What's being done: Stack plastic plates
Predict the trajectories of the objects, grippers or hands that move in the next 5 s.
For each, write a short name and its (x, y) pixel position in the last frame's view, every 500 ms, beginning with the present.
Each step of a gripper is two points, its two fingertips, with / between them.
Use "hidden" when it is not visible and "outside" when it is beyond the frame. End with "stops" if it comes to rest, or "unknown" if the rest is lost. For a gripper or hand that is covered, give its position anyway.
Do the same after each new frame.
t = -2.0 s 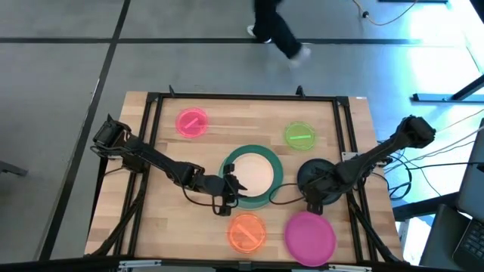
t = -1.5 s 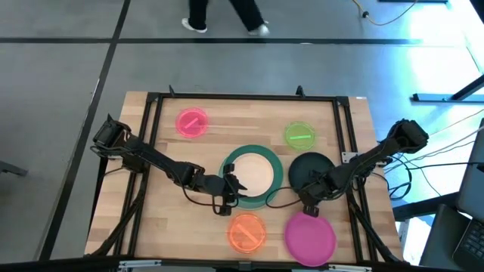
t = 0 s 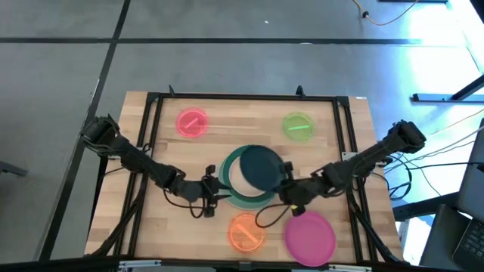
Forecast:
magenta plate: (310, 239) (310, 239) (310, 239) (310, 239) (310, 239) (310, 239) (310, 239) (310, 239) (309, 238) (308, 234) (298, 220)
robot's left gripper: (232, 189)/(232, 195) (233, 186)/(233, 191) (233, 186)/(233, 191) (234, 189)/(235, 195) (235, 194)/(235, 200) (238, 200)/(238, 206) stops
robot's right gripper: (274, 189)/(274, 189) (265, 191)/(265, 191) (266, 199)/(264, 192) (288, 215)/(284, 203) (300, 218)/(298, 207) (306, 221)/(304, 210) (308, 223)/(306, 213) (305, 217)/(304, 206) (306, 214)/(305, 210) (306, 210)/(306, 210) (303, 196)/(303, 196)

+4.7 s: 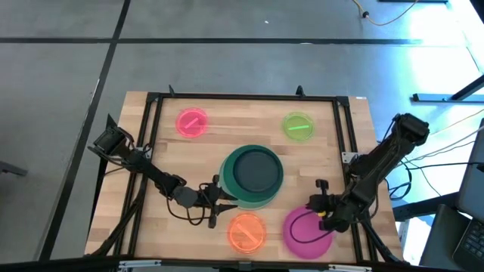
magenta plate: (308, 233) (292, 211) (276, 190) (262, 172) (257, 168) (256, 173) stops
robot's left gripper: (238, 200)/(238, 206) (238, 200)/(238, 206) (238, 200)/(238, 206) (238, 200)/(238, 206) (238, 200)/(238, 206) (238, 200)/(238, 205) (238, 200)/(238, 205) (239, 189)/(239, 195) (229, 159)/(231, 164) (223, 142)/(226, 147) (213, 138)/(217, 144)
robot's right gripper: (306, 207)/(306, 206) (297, 185)/(297, 185) (282, 168)/(282, 168) (271, 146)/(271, 146) (265, 147)/(265, 147) (263, 153)/(266, 146) (272, 160)/(273, 150) (279, 184)/(279, 172) (282, 192)/(282, 180) stops

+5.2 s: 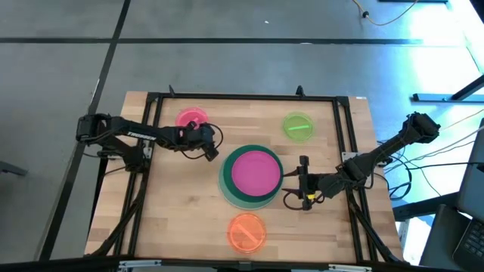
small translucent pink plate: (191, 122) (191, 122) (191, 122) (191, 122) (192, 122) (191, 122) (207, 126) (231, 139) (247, 155) (257, 171) (255, 170)
robot's left gripper: (210, 137)/(215, 142) (204, 137)/(208, 143) (201, 137)/(205, 143) (198, 131)/(202, 136) (193, 131)/(197, 137) (195, 134)/(196, 135) (209, 139)/(209, 139) (232, 152)/(232, 152) (246, 172)/(246, 172) (253, 184)/(253, 185) (250, 184)/(250, 186)

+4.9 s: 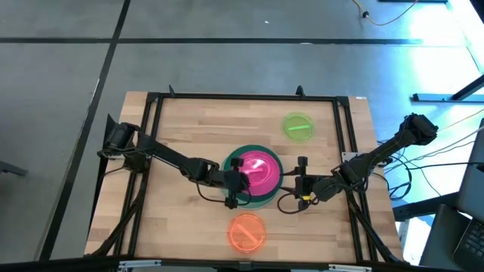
small translucent green plate: (298, 127) (298, 127) (298, 127) (298, 127) (298, 127) (297, 126) (296, 126) (290, 126) (278, 129) (269, 141) (262, 158)
robot's left gripper: (250, 184)/(250, 185) (251, 182)/(250, 188) (240, 179)/(240, 185) (232, 178)/(232, 183) (232, 177)/(232, 183) stops
robot's right gripper: (280, 187)/(280, 176) (280, 187)/(280, 176) (284, 184)/(284, 173) (290, 159)/(293, 150) (291, 143)/(295, 135) (290, 140)/(292, 136) (291, 138)/(291, 138) (286, 138)/(286, 138) (277, 141)/(277, 141) (268, 156)/(268, 156) (268, 172)/(268, 172)

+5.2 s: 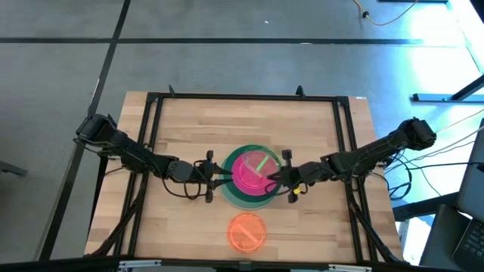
small translucent green plate: (261, 162) (258, 169) (255, 175) (255, 177) (256, 171) stops
small translucent orange plate: (247, 232) (247, 232) (247, 232) (247, 232) (247, 232) (247, 232) (247, 232) (246, 230) (246, 228) (247, 225) (244, 221)
robot's left gripper: (233, 174)/(233, 180) (233, 174)/(233, 180) (233, 174)/(233, 180) (233, 174)/(233, 180) (233, 175)/(233, 180) (233, 180)/(233, 185) (233, 179)/(233, 185) (234, 182)/(234, 187) (239, 189)/(239, 194) (239, 191)/(238, 196) (233, 185)/(232, 191)
robot's right gripper: (267, 177)/(267, 177) (266, 183)/(266, 183) (262, 191)/(262, 191) (263, 192)/(263, 192) (261, 186)/(261, 186) (266, 204)/(263, 196) (275, 227)/(269, 221) (267, 232)/(260, 228) (264, 232)/(263, 232) (264, 233)/(264, 233) (263, 229)/(263, 229)

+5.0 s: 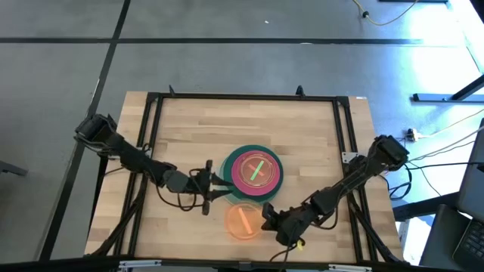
small translucent orange plate: (244, 221) (249, 198) (255, 175) (256, 169) stops
robot's left gripper: (233, 185)/(232, 191) (233, 185)/(232, 191) (233, 185)/(232, 191) (232, 185)/(232, 191) (233, 186)/(233, 191) (228, 166)/(229, 171) (212, 158)/(212, 159) (199, 153)/(199, 153) (195, 151)/(195, 151) (191, 148)/(191, 148) (190, 149)/(190, 149)
robot's right gripper: (263, 229)/(263, 229) (269, 208)/(269, 208) (264, 185)/(264, 185) (264, 186)/(263, 181) (274, 187)/(271, 177) (283, 170)/(282, 160) (285, 153)/(285, 151) (286, 147)/(286, 147) (292, 148)/(292, 148) (298, 147)/(298, 147) (303, 137)/(303, 137)

